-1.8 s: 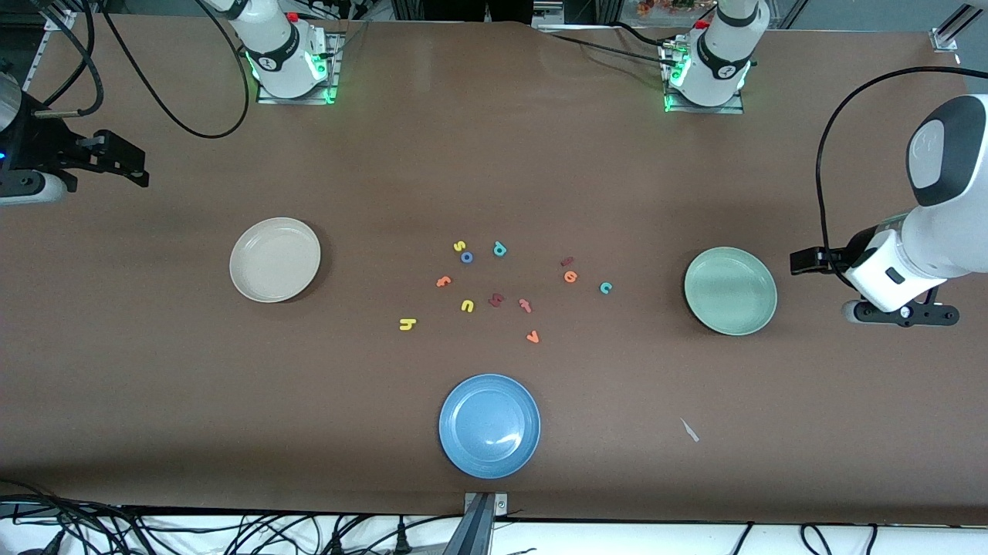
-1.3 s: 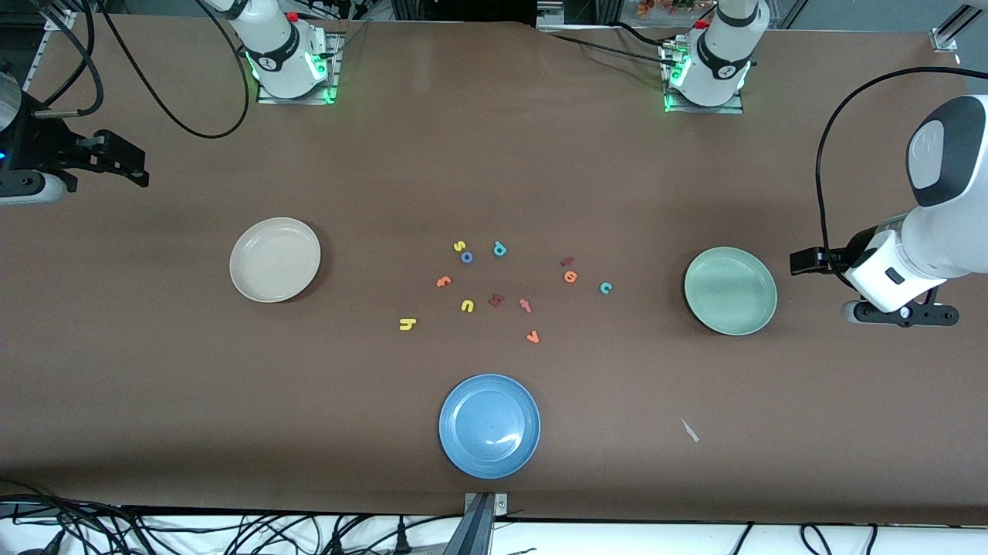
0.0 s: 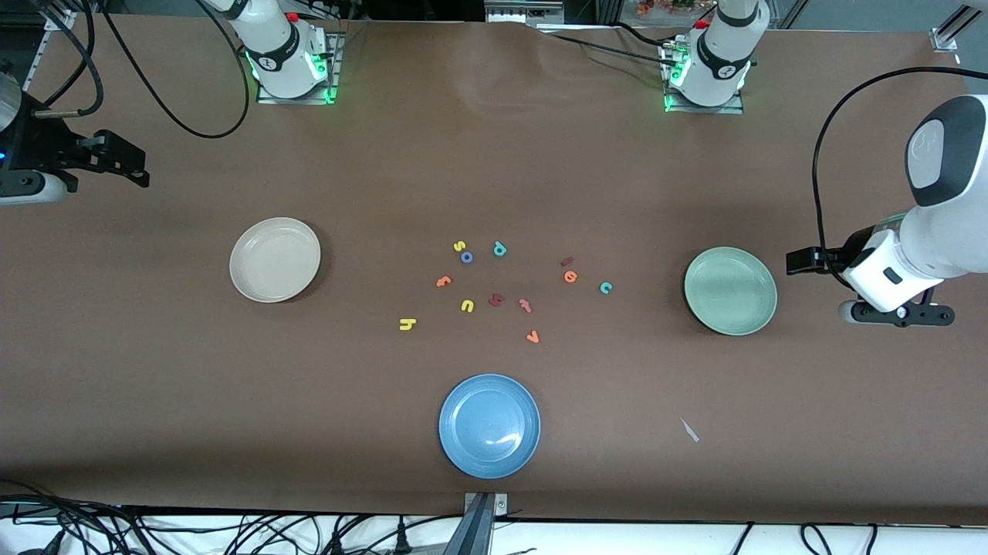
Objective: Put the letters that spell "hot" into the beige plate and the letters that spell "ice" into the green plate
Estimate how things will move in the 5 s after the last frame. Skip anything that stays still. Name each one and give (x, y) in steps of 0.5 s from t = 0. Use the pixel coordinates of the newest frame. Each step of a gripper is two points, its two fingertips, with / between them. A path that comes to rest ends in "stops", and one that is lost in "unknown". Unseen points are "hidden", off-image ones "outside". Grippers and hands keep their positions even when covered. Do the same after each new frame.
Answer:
robot's left gripper: (790, 268)/(845, 271) (788, 268)/(843, 271) (780, 268)/(835, 271) (685, 294)/(733, 283) (627, 302)/(667, 280) (600, 303)/(630, 278) (597, 293)/(619, 274) (596, 292)/(612, 277) stops
robot's right gripper: (80, 186)/(145, 182) (81, 186)/(146, 181) (87, 188)/(151, 183) (89, 190)/(152, 185) (90, 192)/(153, 187) (103, 193)/(164, 188) (147, 200)/(207, 189) (244, 249)/(297, 241) (354, 254)/(402, 254) (415, 261)/(459, 262) (444, 259)/(485, 261)

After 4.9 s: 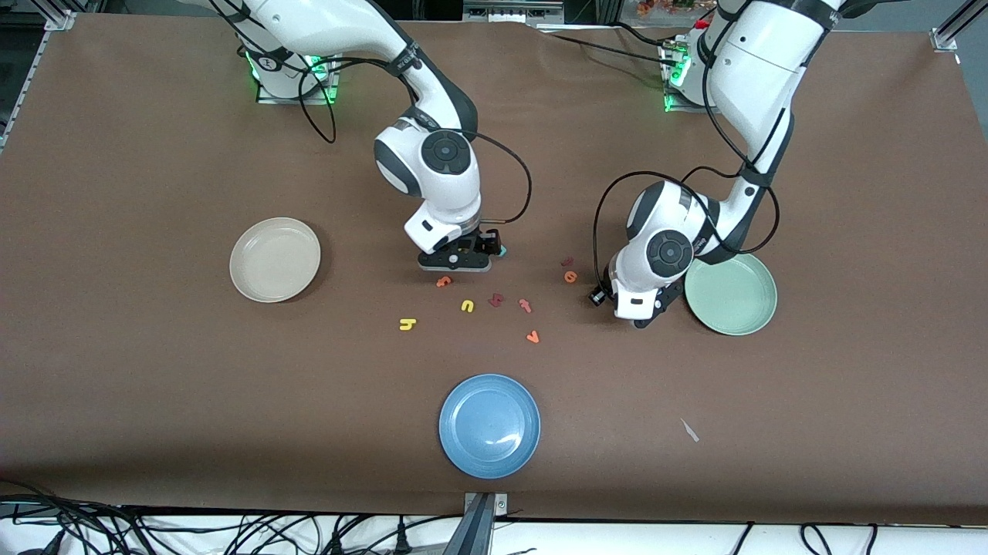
robot's left gripper: (597, 292)/(608, 281) (603, 297)/(614, 286) (601, 298)/(614, 284) (601, 298)/(613, 284) (596, 297)/(608, 283) (597, 296)/(608, 284) (597, 297)/(608, 284) (598, 300)/(611, 286) (600, 299)/(610, 288) (612, 304)/(619, 297) (684, 284)/(694, 279)
robot's right gripper: (441, 258)/(483, 260) (448, 264)/(487, 265) (453, 262)/(488, 263) (452, 260)/(483, 260) (461, 261)/(479, 261) (461, 261)/(473, 261) (431, 269)/(444, 268) (342, 264)/(356, 260) (274, 245)/(288, 240) (234, 246)/(246, 240) (230, 248)/(258, 236)

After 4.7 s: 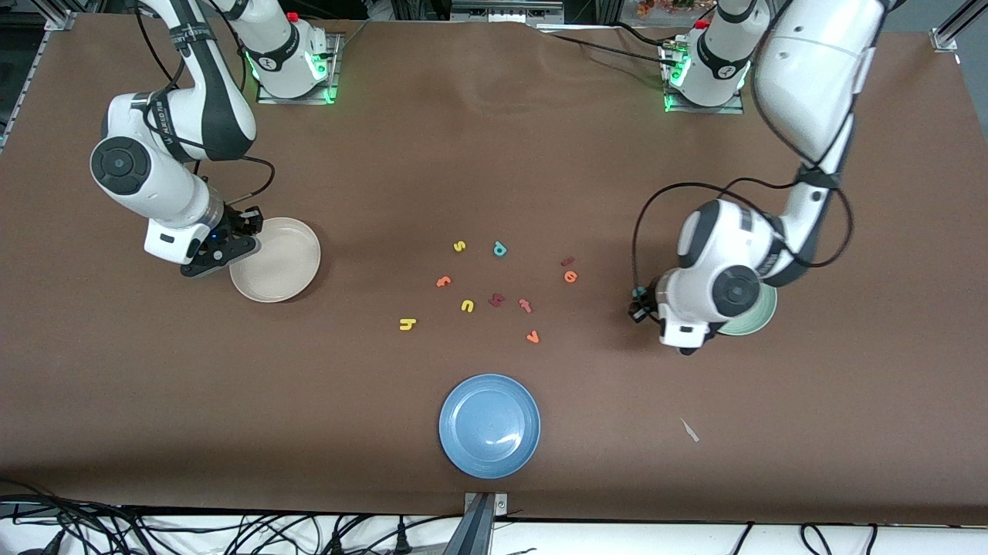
teal letter c: (638, 293) hidden hidden hidden (712, 264) stops
robot's left gripper: (636, 300)/(644, 293) (701, 279)/(711, 275) (700, 277)/(717, 270) (671, 286)/(711, 273) (566, 282)/(603, 265) (550, 283)/(579, 270) (553, 282)/(576, 272) (555, 283)/(577, 273) (558, 282)/(571, 277) (560, 283)/(570, 278) (619, 289)/(629, 284)
robot's right gripper: (237, 245)/(252, 239) (224, 250)/(263, 234) (281, 260)/(320, 248) (365, 261)/(403, 255) (393, 261)/(430, 259) (410, 269)/(446, 267) (429, 282)/(464, 279) (432, 285)/(462, 282) (437, 286)/(454, 284) (441, 286)/(449, 285) (418, 290)/(425, 288)

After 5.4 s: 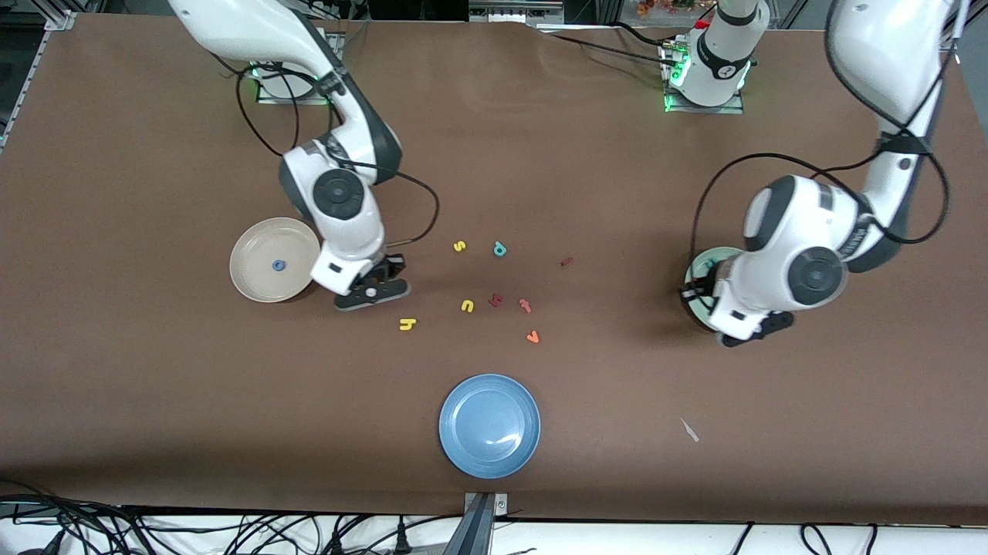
yellow letter h: (408, 324) (408, 324) (408, 324) (408, 324) (408, 324) (408, 324) (408, 324) (408, 326) (408, 327) (407, 327) (384, 324)
robot's left gripper: (692, 287)/(704, 283) (735, 287)/(747, 284) (719, 296)/(751, 289) (629, 275)/(670, 261) (556, 253)/(594, 242) (557, 258)/(586, 250) (559, 265)/(578, 259) (562, 265)/(574, 261) (563, 266)/(574, 262) (594, 299)/(605, 293) (704, 315)/(716, 310)
robot's right gripper: (367, 287)/(375, 285) (294, 257)/(302, 255) (253, 243)/(261, 240) (249, 243)/(270, 236) (254, 251)/(288, 240) (337, 306)/(370, 298) (376, 327)/(408, 326) (401, 323)/(432, 325) (401, 323)/(430, 325) (401, 324)/(420, 326) (358, 309)/(370, 308)

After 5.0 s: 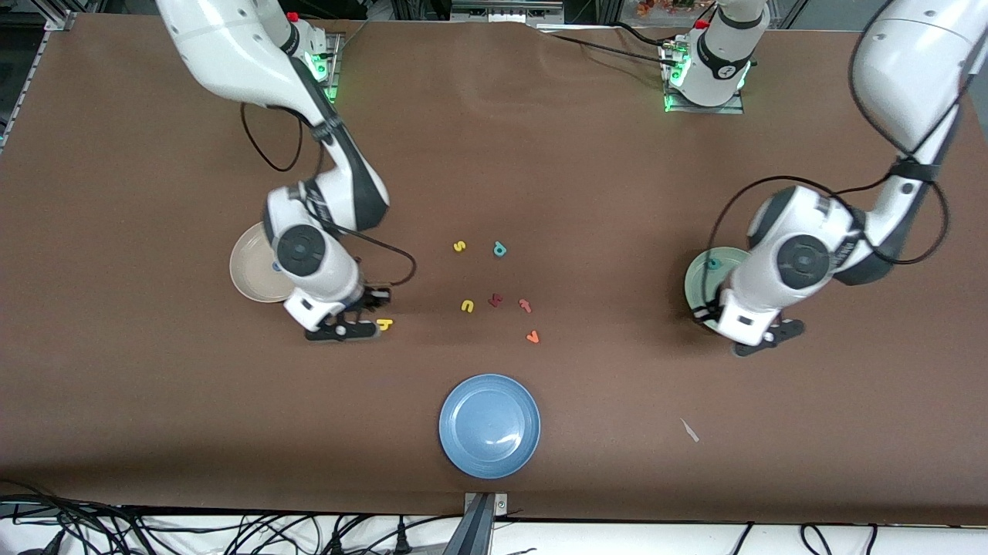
yellow letter h: (384, 324) (384, 324) (384, 324) (384, 324) hidden hidden (344, 306) (289, 279) hidden hidden (275, 236)
robot's left gripper: (704, 315)/(716, 310) (721, 309)/(738, 304) (739, 319)/(780, 304) (751, 321)/(793, 305) (759, 321)/(806, 304) (793, 294)/(848, 282) (801, 284)/(857, 275) (807, 284)/(862, 276) (804, 284)/(860, 276) stops
robot's right gripper: (358, 309)/(370, 308) (332, 281)/(347, 279) (368, 307)/(394, 303) (369, 324)/(395, 320) (371, 326)/(395, 323) (374, 327)/(390, 324) (341, 314)/(358, 311) (276, 256)/(293, 251) (269, 228)/(298, 220) (248, 231)/(292, 220) (178, 223)/(235, 210)

